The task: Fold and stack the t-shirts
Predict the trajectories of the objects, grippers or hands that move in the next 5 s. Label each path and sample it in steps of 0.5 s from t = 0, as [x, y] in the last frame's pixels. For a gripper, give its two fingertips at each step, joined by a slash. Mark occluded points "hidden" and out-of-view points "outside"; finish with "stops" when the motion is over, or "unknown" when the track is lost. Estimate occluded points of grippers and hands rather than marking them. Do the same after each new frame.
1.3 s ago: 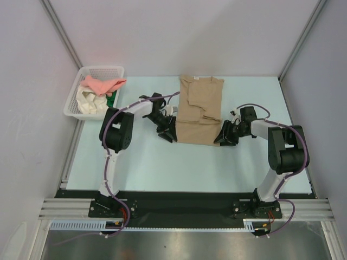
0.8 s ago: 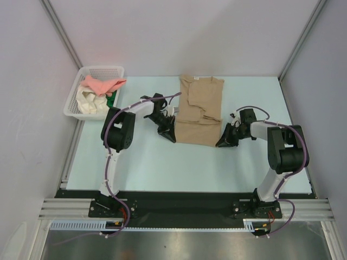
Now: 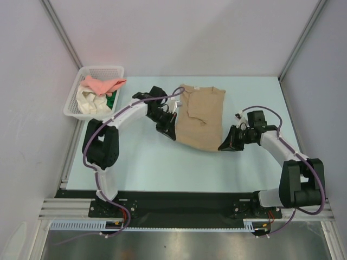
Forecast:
tan t-shirt: [201, 118] [201, 118] [202, 108] [202, 108] [202, 108] [206, 108] [219, 110] [247, 109] [254, 106] [257, 106] [259, 107]
robot's left gripper: [175, 140]/[175, 140] [175, 136]/[175, 136] [182, 98]/[183, 99] [173, 80]/[185, 87] [172, 110]/[182, 114] [169, 114]/[179, 118] [167, 116]/[176, 119] [166, 115]/[175, 119] [166, 116]/[176, 121] stops
robot's right gripper: [219, 149]/[219, 149] [219, 149]/[219, 149] [224, 100]/[224, 100] [222, 99]/[232, 103] [219, 112]/[227, 117] [218, 113]/[219, 114] [237, 113]/[237, 113] [267, 108]/[267, 108] [275, 108]/[275, 108] [277, 107]/[277, 107] [277, 113]/[277, 113]

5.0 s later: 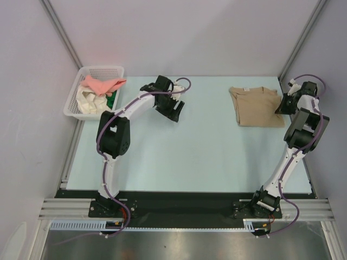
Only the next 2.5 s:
robot's left gripper: [168, 115]/[177, 121] [166, 113]/[175, 119] [166, 112]/[175, 118] [165, 112]/[175, 117] [158, 102]/[172, 110] [145, 97]/[161, 102]
robot's right gripper: [277, 113]/[277, 113] [279, 116]/[279, 116] [283, 112]/[283, 112] [281, 113]/[284, 114] [265, 88]/[282, 89] [224, 105]/[240, 104]

